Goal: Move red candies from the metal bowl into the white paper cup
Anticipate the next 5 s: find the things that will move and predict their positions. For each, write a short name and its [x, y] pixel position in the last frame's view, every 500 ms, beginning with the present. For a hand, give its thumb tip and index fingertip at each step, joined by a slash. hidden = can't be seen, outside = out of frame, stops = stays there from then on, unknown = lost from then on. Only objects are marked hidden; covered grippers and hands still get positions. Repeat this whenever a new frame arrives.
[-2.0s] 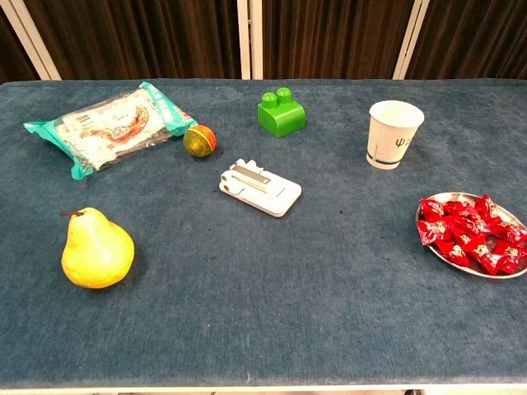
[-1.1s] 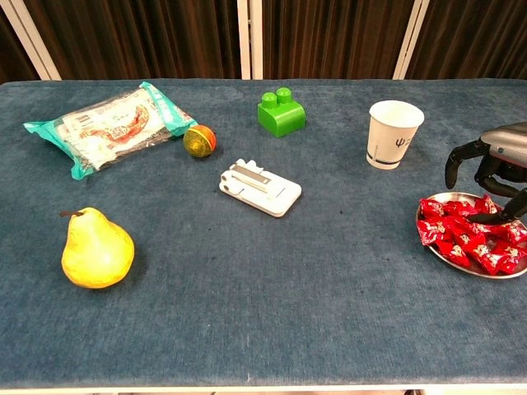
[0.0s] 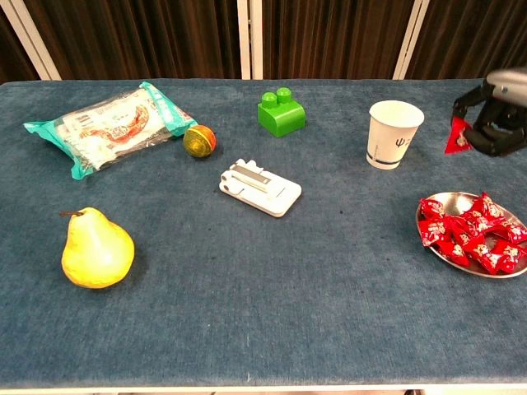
red wrapped candy: [458, 136] [413, 93] hidden hidden hidden hidden hidden hidden hidden hidden hidden
red wrapped candy: [433, 231] [433, 231] [433, 231] [433, 231] [433, 231] [434, 229] [440, 198] [422, 108] hidden hidden hidden
red wrapped candy: [454, 225] [454, 225] [454, 225] [454, 225] [454, 225] [455, 225] [449, 215] [448, 219] stops
black and silver robot hand: [464, 132]/[456, 120] [417, 91]/[409, 77] [413, 110]/[401, 95] [437, 151]/[416, 116] [443, 236]/[419, 202] [441, 235]/[427, 216] [443, 205]/[448, 191] [422, 115]/[430, 102] [410, 105]/[402, 89] [461, 167]/[440, 145] [500, 224]/[473, 197]

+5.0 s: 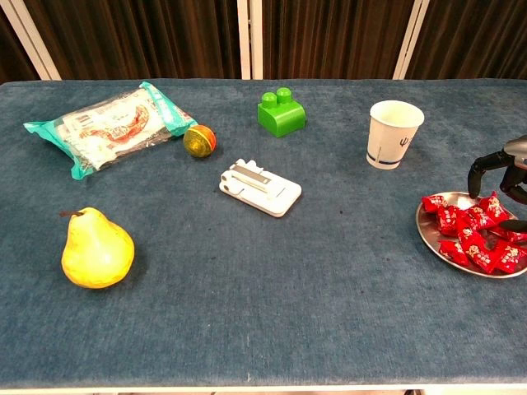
red wrapped candy: [463, 221] [461, 221] [464, 217] [457, 149] [406, 103] hidden hidden hidden hidden hidden hidden
red wrapped candy: [434, 203] [433, 204] [431, 206] [431, 206] [431, 206] [431, 206] [431, 206] [438, 211] [444, 215] [446, 178] [426, 113]
red wrapped candy: [448, 220] [446, 221] [443, 223] [445, 222] [445, 222] [444, 222] [443, 222] [442, 225] [441, 229] stops
black and silver robot hand: [500, 224]/[473, 197] [475, 231]/[449, 205] [467, 228]/[459, 212] [457, 158]/[454, 142] [408, 108]/[403, 93] [424, 117]/[403, 94] [443, 193]/[417, 168] [453, 225]/[433, 202] [454, 228]/[438, 207] [447, 190]/[438, 168] [425, 122]/[420, 104]

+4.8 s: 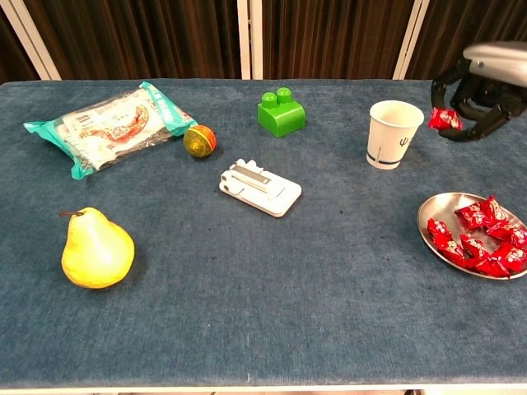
red wrapped candy: [445, 119] [398, 105] [395, 118] [393, 129] stops
red wrapped candy: [439, 230] [439, 230] [439, 230] [439, 230] [439, 230] [441, 218] [429, 119] hidden hidden hidden hidden
black and silver robot hand: [440, 132]/[438, 109] [402, 108]/[394, 98] [436, 170]/[420, 148] [462, 223]/[439, 193] [454, 240]/[426, 215] [441, 234]/[433, 211] [425, 134]/[423, 111] [409, 109]/[394, 85] [478, 154]/[459, 131] [497, 192]/[477, 171] [492, 214]/[476, 196]

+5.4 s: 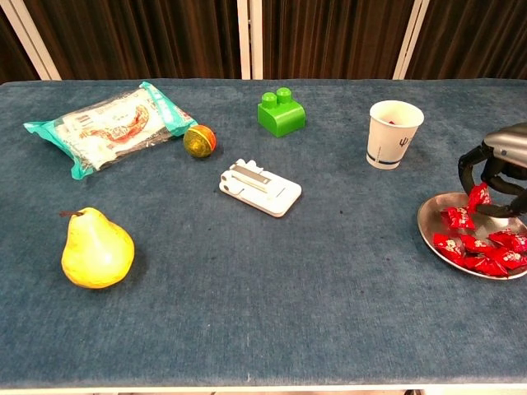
red wrapped candy: [478, 197] [434, 118] [397, 112] [385, 124] stops
red wrapped candy: [458, 218] [459, 219] [459, 219] [459, 219] [459, 219] [452, 205] [433, 133] [402, 102] [394, 112] [392, 123] [392, 123]
black and silver robot hand: [477, 208]/[472, 193] [431, 128]/[428, 113] [410, 103]/[398, 81] [439, 154]/[419, 131] [475, 225]/[454, 205] [457, 215]/[440, 195] [431, 144]/[428, 123] [404, 110]/[397, 95] [436, 147]/[421, 126] [480, 210]/[459, 183] [491, 252]/[471, 227]

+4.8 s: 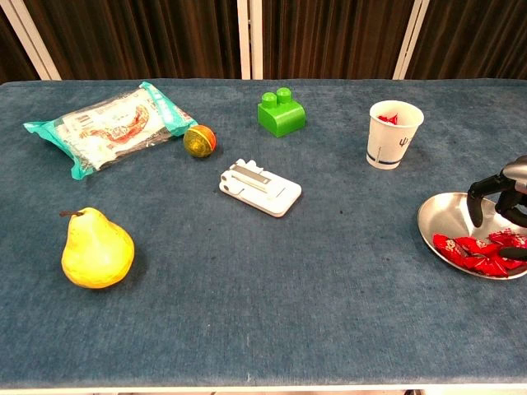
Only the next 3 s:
red wrapped candy: [472, 245] [469, 243] [469, 225] [438, 88] [390, 114] stops
black and silver robot hand: [499, 252]/[478, 226] [479, 253]/[461, 229] [465, 235]/[460, 217] [431, 98]/[431, 80] [403, 101]/[390, 88] [422, 93]/[403, 67] outside

